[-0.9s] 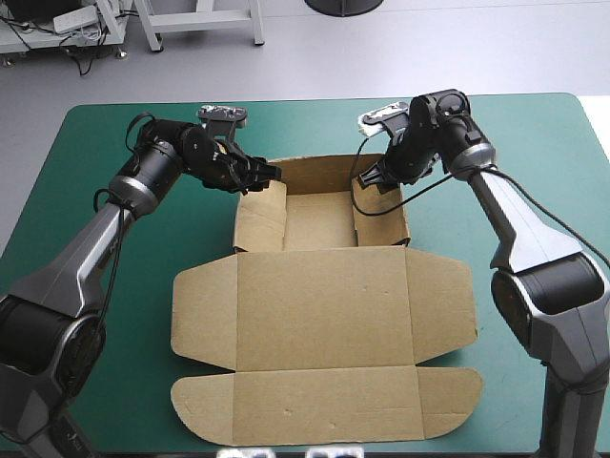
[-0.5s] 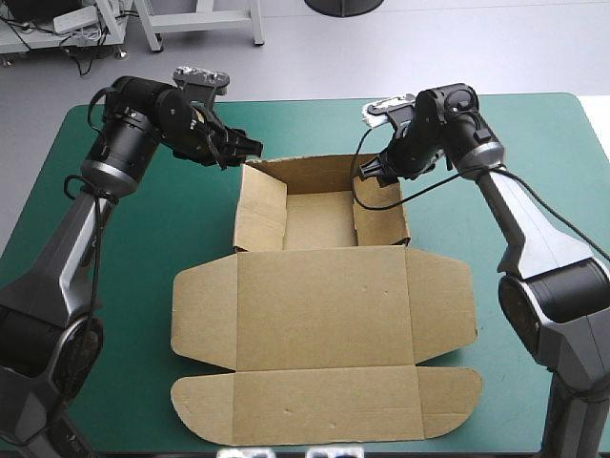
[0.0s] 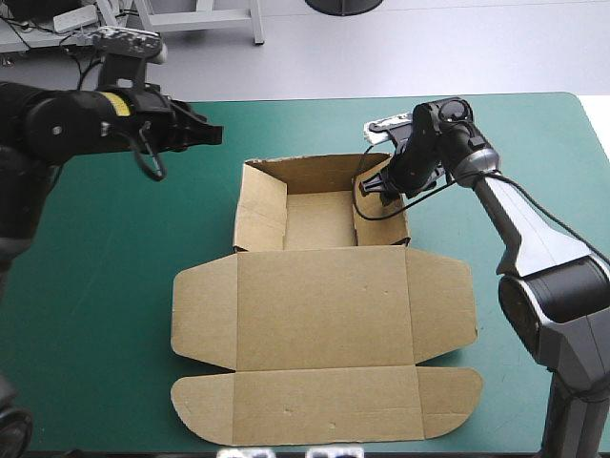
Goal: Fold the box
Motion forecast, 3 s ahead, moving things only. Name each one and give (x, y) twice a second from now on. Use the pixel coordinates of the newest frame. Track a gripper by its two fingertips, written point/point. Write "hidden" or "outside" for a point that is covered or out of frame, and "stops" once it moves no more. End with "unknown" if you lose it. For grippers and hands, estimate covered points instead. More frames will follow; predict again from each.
brown cardboard box with open lid: (325, 301) (341, 301) (463, 281) (564, 264) (565, 260) stops
left gripper: (187, 105)/(193, 112) (99, 285)/(110, 292) (94, 344)/(104, 351) (95, 358)/(105, 364) (92, 355)/(101, 360) (99, 355)/(109, 361) (134, 364)/(144, 370)
right gripper: (384, 204)/(410, 197) (391, 204)/(400, 201) outside outside outside outside (550, 309)/(602, 301)

